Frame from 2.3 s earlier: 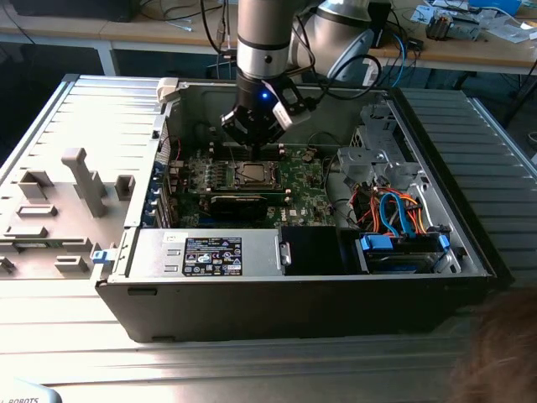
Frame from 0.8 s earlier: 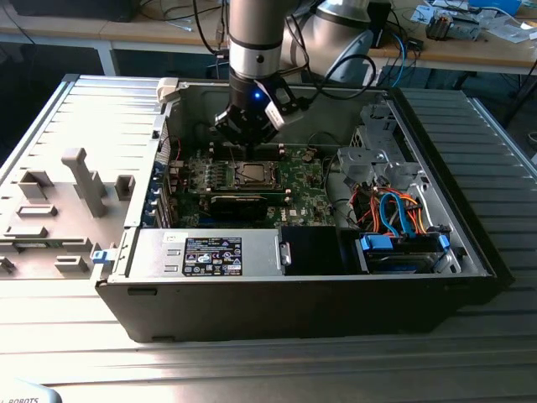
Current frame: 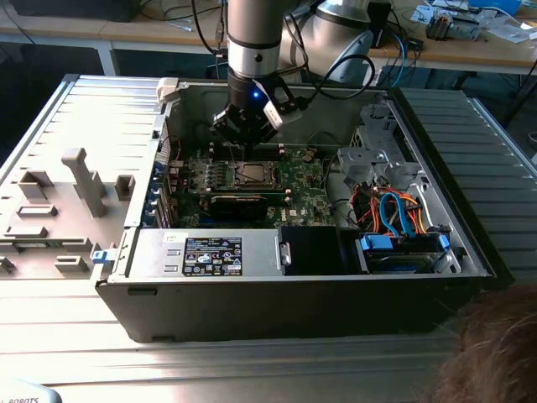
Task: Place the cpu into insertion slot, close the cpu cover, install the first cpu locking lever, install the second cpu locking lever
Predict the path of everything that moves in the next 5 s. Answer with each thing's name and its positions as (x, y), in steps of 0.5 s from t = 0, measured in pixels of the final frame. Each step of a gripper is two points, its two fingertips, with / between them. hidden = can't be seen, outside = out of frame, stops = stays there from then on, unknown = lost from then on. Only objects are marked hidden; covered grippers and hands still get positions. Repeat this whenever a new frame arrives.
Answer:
gripper: (248, 159)/(248, 159) (248, 159)/(248, 159) (248, 159)/(248, 159) (248, 158)/(248, 158) (246, 157)/(245, 157) (239, 156)/(239, 156) (233, 154)/(233, 154) (227, 152)/(227, 152) (222, 149)/(222, 149) (221, 145)/(221, 145) (220, 143)/(220, 143)

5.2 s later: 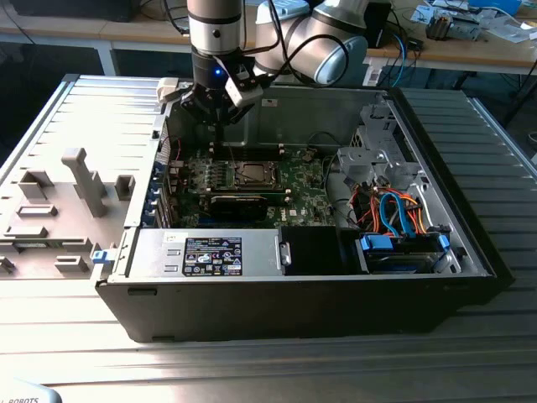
metal cpu locking lever: (232, 152) (233, 151) (234, 151) (240, 151) (246, 152) (250, 152) stops
gripper: (220, 141)/(220, 141) (221, 141)/(220, 141) (227, 141)/(227, 141) (236, 142)/(236, 142) (238, 142)/(237, 142) (238, 143)/(237, 143) (238, 144)/(237, 144) (238, 145)/(237, 145) stops

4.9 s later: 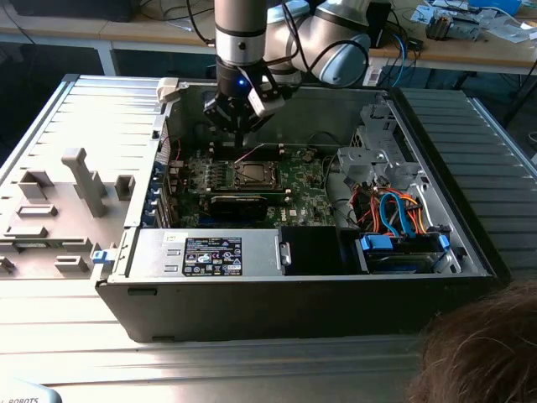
gripper: (239, 148)/(239, 148) (240, 149)/(240, 149) (243, 150)/(242, 150) (243, 152)/(243, 152) (243, 151)/(243, 151) (243, 153)/(243, 153) (244, 154)/(244, 154) (246, 155)/(245, 155) (252, 157)/(252, 157) (255, 159)/(255, 159) (255, 161)/(255, 161)

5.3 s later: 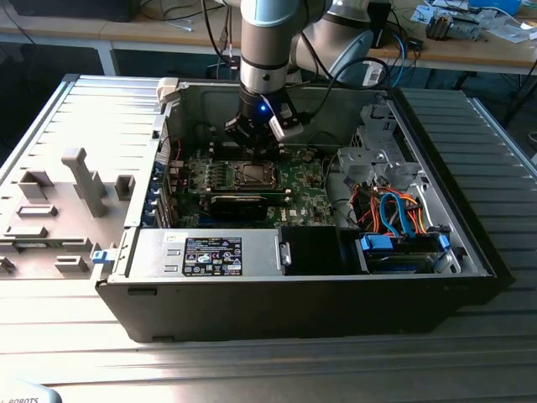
gripper: (256, 161)/(256, 161) (258, 162)/(258, 162) (263, 163)/(263, 163) (264, 162)/(264, 162) (265, 157)/(264, 157) (265, 156)/(265, 156) (266, 163)/(265, 163) (266, 167)/(266, 167) (267, 157)/(267, 157) stops

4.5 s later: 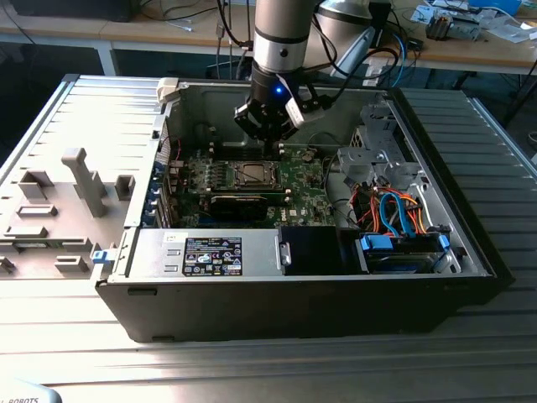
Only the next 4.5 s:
gripper: (267, 155)/(267, 155) (267, 155)/(267, 155) (267, 155)/(267, 155) (267, 156)/(267, 156) (267, 159)/(267, 159) (268, 162)/(267, 162) (268, 164)/(267, 164) (268, 167)/(268, 167) stops

